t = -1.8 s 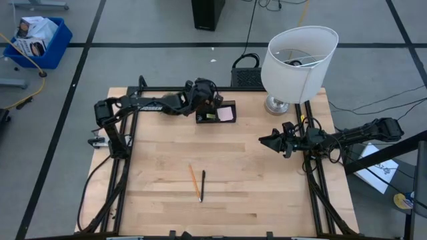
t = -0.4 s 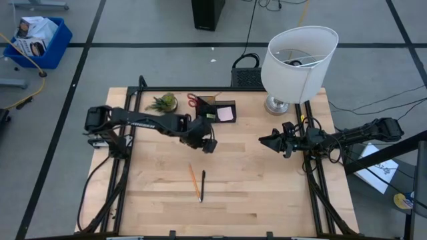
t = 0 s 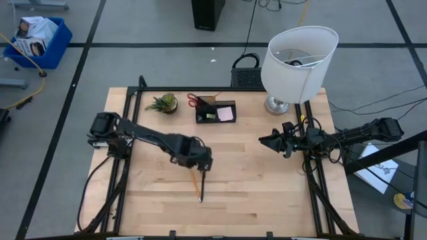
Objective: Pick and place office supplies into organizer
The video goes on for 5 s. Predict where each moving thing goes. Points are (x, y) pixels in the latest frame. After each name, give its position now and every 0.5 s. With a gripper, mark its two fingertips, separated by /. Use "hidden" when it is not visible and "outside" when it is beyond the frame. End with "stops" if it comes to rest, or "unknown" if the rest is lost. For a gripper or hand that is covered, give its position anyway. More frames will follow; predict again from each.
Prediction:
black pen: (203, 186) (203, 186) (203, 186) (203, 186) (203, 186) (204, 186) (204, 186) (204, 186) (205, 177) (206, 147) (207, 111)
robot's left gripper: (193, 164)/(202, 167) (200, 169)/(210, 172) (198, 172)/(207, 176) (200, 170)/(209, 173) (202, 172)/(211, 175) (201, 174)/(210, 178) (203, 176)/(209, 178) (205, 175)/(208, 177) (207, 168)/(209, 169) (211, 139)/(213, 140) (211, 92)/(214, 93)

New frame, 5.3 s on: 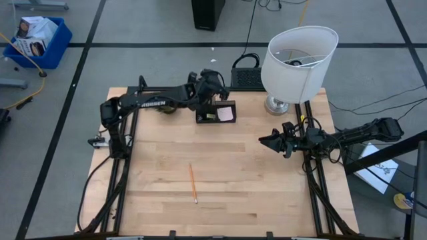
robot's left gripper: (215, 76)/(217, 77) (213, 79)/(215, 80) (210, 82)/(216, 84) (213, 109)/(222, 114) (205, 157)/(212, 164) (196, 180)/(193, 191) (201, 181)/(192, 190) (201, 193)/(191, 199) (200, 199)/(192, 204) stops

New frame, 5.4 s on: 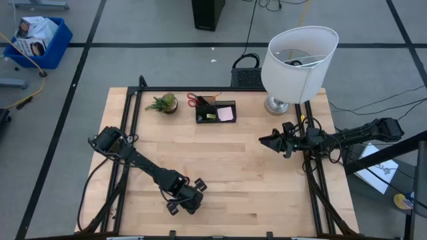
orange pencil: (190, 181) (193, 165) (196, 149) (192, 139) stops
robot's left gripper: (196, 201)/(193, 203) (198, 196)/(198, 196) (207, 173)/(207, 173) (206, 162)/(206, 164) (187, 134)/(192, 139) (184, 131)/(191, 139) (194, 127)/(200, 135) (198, 128)/(204, 135) (200, 126)/(206, 133) (197, 130)/(202, 138) (197, 135)/(201, 140)

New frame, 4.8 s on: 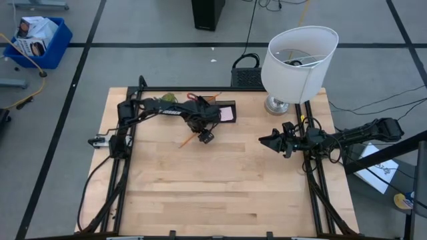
orange pencil: (193, 137) (196, 139) (197, 142) (202, 144) (207, 132) (211, 108) (210, 94) (209, 90) (209, 94) (207, 98) (207, 99)
robot's left gripper: (196, 133)/(202, 140) (199, 138)/(200, 139) (200, 141)/(200, 142) (207, 142)/(207, 142) (213, 126)/(214, 127) (216, 99)/(217, 100) (213, 82)/(214, 83) (213, 81)/(213, 81) (211, 80)/(215, 83) (214, 115)/(218, 121) (207, 137)/(208, 144)

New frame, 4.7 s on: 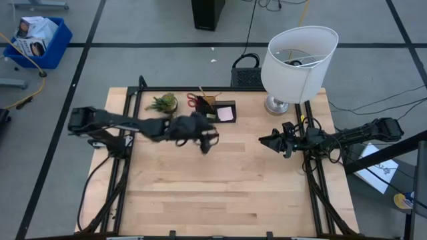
robot's left gripper: (216, 128)/(219, 134) (200, 138)/(201, 145) (184, 135)/(184, 142) (176, 138)/(174, 145) stops
robot's right gripper: (261, 142)/(260, 140) (261, 142)/(260, 140) (261, 142)/(260, 140) (261, 142)/(260, 140) (275, 135)/(272, 133) (294, 127)/(289, 125) (286, 136)/(283, 132) (268, 142)/(268, 137) stops

